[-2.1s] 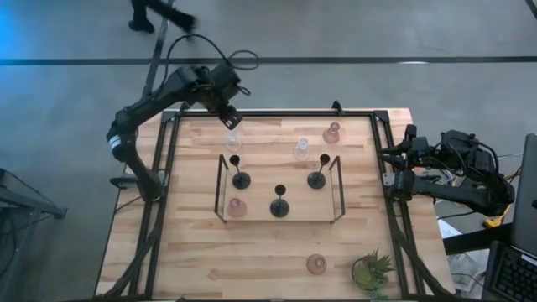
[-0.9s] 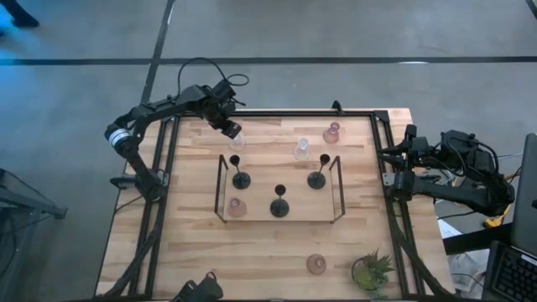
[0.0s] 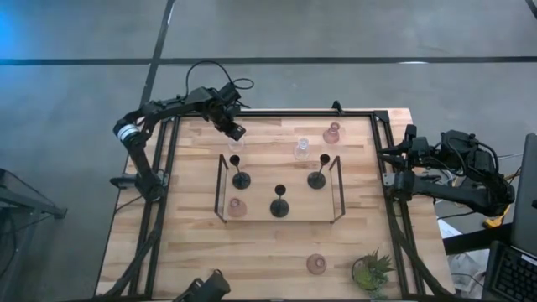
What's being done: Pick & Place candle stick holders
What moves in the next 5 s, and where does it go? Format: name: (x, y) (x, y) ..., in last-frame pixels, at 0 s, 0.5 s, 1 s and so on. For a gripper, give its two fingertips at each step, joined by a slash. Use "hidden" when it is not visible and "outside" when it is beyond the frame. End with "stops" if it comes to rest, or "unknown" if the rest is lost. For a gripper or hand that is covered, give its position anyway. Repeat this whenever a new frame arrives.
clear glass candlestick holder: (235, 140) (228, 134) (223, 119) (229, 110) (247, 134) (261, 156) (261, 164) (259, 167) (262, 173) (263, 179) (261, 181)
robot's left gripper: (231, 129)/(234, 131) (228, 132)/(229, 132) (216, 109)/(216, 109) (219, 95)/(220, 96) (248, 132)/(248, 133) (253, 148)/(253, 149) (255, 159)/(255, 160) (259, 167)/(258, 167) (258, 174)/(258, 175) (257, 178)/(256, 179) (256, 179)/(256, 180)

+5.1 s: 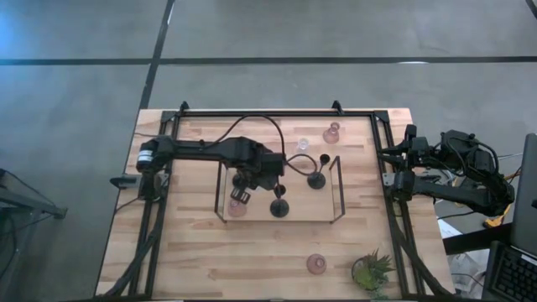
clear glass candlestick holder: (261, 181) (260, 185) (259, 188) (257, 191) stops

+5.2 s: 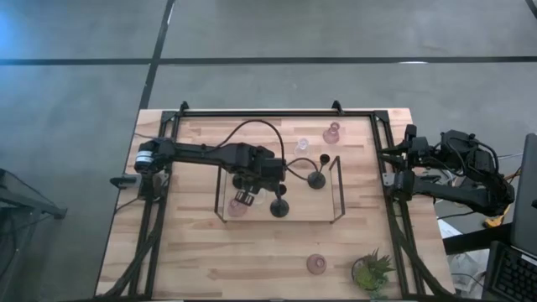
robot's left gripper: (261, 176)/(258, 183) (260, 173)/(257, 180) (262, 157)/(260, 165) (248, 165)/(247, 172) (203, 148)/(203, 154) (190, 149)/(190, 155) (194, 157)/(195, 162) (191, 187)/(189, 192) (171, 165)/(169, 170) (175, 160)/(175, 165) (175, 157)/(175, 162)
robot's right gripper: (376, 156)/(377, 153) (376, 156)/(377, 153) (376, 156)/(377, 153) (376, 156)/(377, 153) (376, 156)/(377, 153) (376, 153)/(377, 150) (388, 154)/(386, 149) (368, 167)/(366, 163) (359, 184)/(357, 179) (354, 211)/(353, 207) (350, 233)/(349, 228)

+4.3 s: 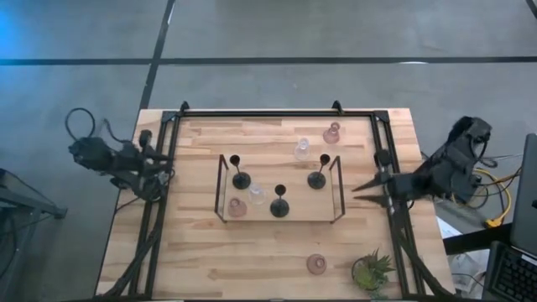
robot's left gripper: (176, 161)/(175, 165) (175, 160)/(175, 165) (176, 158)/(176, 162) (175, 149)/(176, 154) stops
robot's right gripper: (355, 199)/(354, 195) (355, 224)/(355, 219) (346, 244)/(345, 239) (345, 268)/(345, 263) (329, 266)/(330, 262) (321, 264)/(322, 252) (320, 259)/(320, 251) (320, 260)/(320, 253) (321, 262)/(322, 259) (322, 255)/(322, 254) (320, 225)/(320, 225)

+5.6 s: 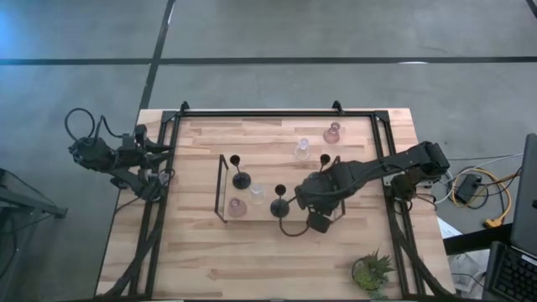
robot's right gripper: (320, 210)/(320, 209) (322, 207)/(322, 207) (321, 207)/(321, 206) (320, 205)/(321, 204) (320, 205)/(322, 204) (319, 205)/(322, 200) (321, 202)/(325, 198) (320, 199)/(324, 193) (322, 199)/(327, 191) (328, 201)/(331, 194) (320, 147)/(321, 139)

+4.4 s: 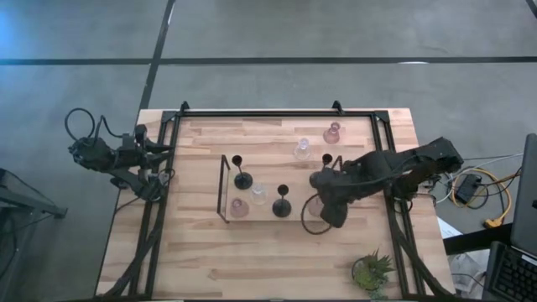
clear glass candlestick holder: (302, 149) (302, 149) (302, 149) (302, 149) (302, 149) (302, 149) (302, 149) (301, 150) (300, 152) (299, 157) (299, 171)
robot's right gripper: (329, 204)/(333, 196) (321, 157)/(322, 150) (317, 117)/(319, 112) (314, 125)/(316, 120) (305, 132)/(307, 126) (304, 141)/(306, 136) (302, 143)/(304, 140) (306, 140)/(306, 140) (308, 138)/(308, 138) (304, 157)/(304, 156) (302, 169)/(302, 169)

